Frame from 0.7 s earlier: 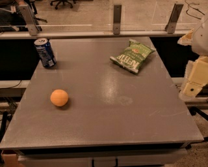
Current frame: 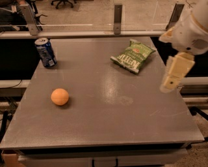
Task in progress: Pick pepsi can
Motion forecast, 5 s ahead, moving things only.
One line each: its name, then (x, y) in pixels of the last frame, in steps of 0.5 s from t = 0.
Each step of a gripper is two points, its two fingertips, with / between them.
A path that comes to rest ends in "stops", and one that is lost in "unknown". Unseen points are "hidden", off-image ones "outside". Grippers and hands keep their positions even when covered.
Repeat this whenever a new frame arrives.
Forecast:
blue pepsi can: (46, 53) (46, 53) (46, 53) (46, 53) (46, 53) (46, 53) (46, 53) (46, 53) (45, 53) (45, 53) (48, 47)
robot gripper with yellow fingers: (164, 90)/(160, 39) (125, 78)/(123, 34) (91, 69)/(93, 27) (89, 69)/(92, 26) (78, 69)/(83, 26) (62, 67)/(68, 29) (51, 67)/(60, 32) (45, 68)/(56, 36) (40, 65)/(51, 40) (38, 60)/(48, 43) (43, 54)/(52, 38)

